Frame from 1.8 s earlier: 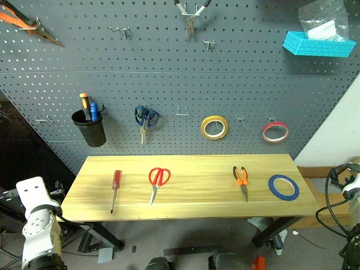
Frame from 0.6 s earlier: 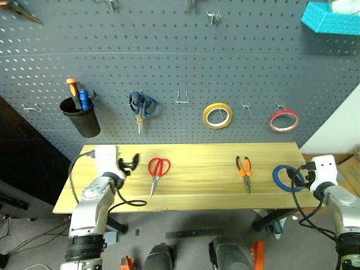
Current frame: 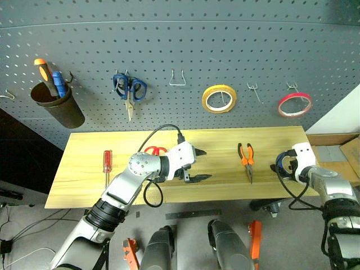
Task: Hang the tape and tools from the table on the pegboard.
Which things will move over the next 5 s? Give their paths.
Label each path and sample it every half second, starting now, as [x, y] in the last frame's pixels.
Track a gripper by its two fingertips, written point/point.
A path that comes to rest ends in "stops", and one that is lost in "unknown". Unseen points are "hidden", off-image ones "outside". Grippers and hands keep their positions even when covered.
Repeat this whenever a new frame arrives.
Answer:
blue tape roll: [292, 165] [292, 164] [292, 164] [286, 153] [270, 119] [252, 100] [245, 98] [247, 98] [246, 98] [244, 99] [244, 100]
orange and black pliers: [247, 161] [246, 161] [247, 161] [245, 160] [243, 159] [243, 158] [242, 158] [241, 158] [241, 158] [240, 158] [236, 158]
left gripper: [207, 153]/[212, 175] [208, 157]/[210, 181] [202, 156]/[205, 180] [200, 144]/[205, 168] [198, 131]/[206, 153] [194, 126]/[203, 148] [187, 128]/[196, 150] [180, 133]/[187, 153] [179, 135]/[185, 156] [175, 138]/[183, 158] [160, 135]/[170, 152]
right gripper: [286, 159]/[271, 167] [285, 161]/[272, 168] [284, 168]/[277, 171] [279, 164]/[274, 167] [264, 134]/[259, 138] [253, 124]/[241, 133] [251, 137]/[234, 144] [252, 148]/[234, 150] [249, 152]/[235, 152] [244, 154]/[236, 155] [239, 153]/[233, 154]

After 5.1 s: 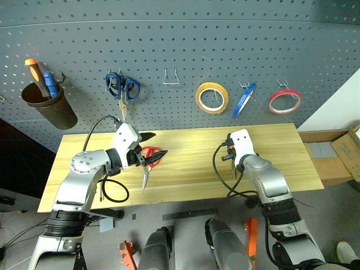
orange and black pliers: [236, 157] [237, 170] [235, 170] [236, 170] [237, 167] [237, 167] [220, 159] [196, 131] [189, 76] [179, 51] [174, 63]
left gripper: [156, 134]/[168, 151] [164, 137]/[175, 154] [170, 139]/[181, 156] [176, 139]/[186, 158] [177, 140]/[186, 158] [176, 140]/[186, 159] [157, 137]/[170, 152] [130, 135]/[146, 146] [126, 123]/[143, 134] [139, 111]/[156, 126] [148, 109]/[163, 125]
right gripper: [238, 153]/[232, 154] [246, 157]/[227, 160] [251, 153]/[221, 164] [248, 165]/[227, 170] [241, 168]/[232, 168] [240, 168]/[233, 168] [223, 160]/[216, 161] [199, 132]/[193, 134] [193, 79]/[186, 82] [183, 56]/[176, 58] [178, 67]/[171, 70]

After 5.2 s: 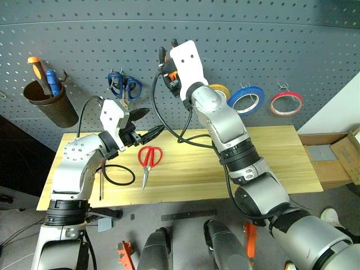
red-handled scissors: [149, 165] [149, 165] [149, 165] [150, 165] [148, 166] [142, 148] [134, 117] [128, 100] [122, 103] [126, 97] [125, 94]
left gripper: [150, 109]/[165, 125] [143, 127]/[159, 139] [136, 149]/[153, 156] [137, 168]/[152, 172] [140, 173]/[147, 173] [136, 155]/[141, 156] [128, 123]/[134, 127] [121, 106]/[128, 111] [111, 117]/[124, 120] [91, 147]/[128, 146] [80, 159]/[108, 158]
right gripper: [177, 74]/[170, 77] [184, 97]/[168, 107] [189, 124]/[166, 141] [186, 147]/[165, 165] [191, 144]/[171, 163] [195, 134]/[177, 156] [197, 122]/[181, 148] [198, 114]/[184, 142] [196, 111]/[181, 140] [191, 124]/[174, 148] [173, 140]/[154, 159]

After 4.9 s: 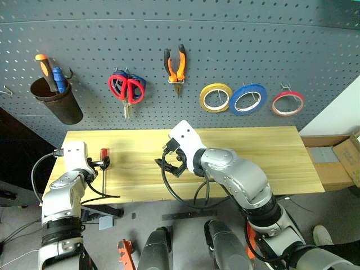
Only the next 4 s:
blue tape roll: [247, 100] [249, 95] [249, 95] [251, 96] [258, 101] [256, 102] [254, 101] [249, 104] [245, 107]
orange and black pliers: [176, 70] [174, 65] [174, 65] [175, 65] [186, 68] [186, 69] [183, 69] [180, 75] [178, 80]
red-handled scissors: [127, 94] [122, 91] [122, 91] [123, 90] [134, 90] [134, 91] [132, 92] [132, 96] [133, 100]
red-handled screwdriver: [103, 170] [100, 168] [95, 169] [78, 148] [52, 61] [30, 25] [55, 76] [66, 86] [76, 93]
left gripper: [76, 159]/[107, 158] [92, 161]/[109, 158] [91, 161]/[97, 159] [75, 141]/[82, 139] [49, 61]/[58, 61] [24, 10]/[35, 7] [7, 28]/[53, 30] [77, 85]/[120, 86] [120, 126]/[159, 127]
right gripper: [174, 141]/[155, 160] [168, 136]/[151, 157] [164, 132]/[148, 155] [155, 121]/[141, 151] [156, 103]/[143, 136] [152, 88]/[136, 119] [153, 89]/[139, 121] [187, 118]/[172, 143] [215, 140]/[198, 160]

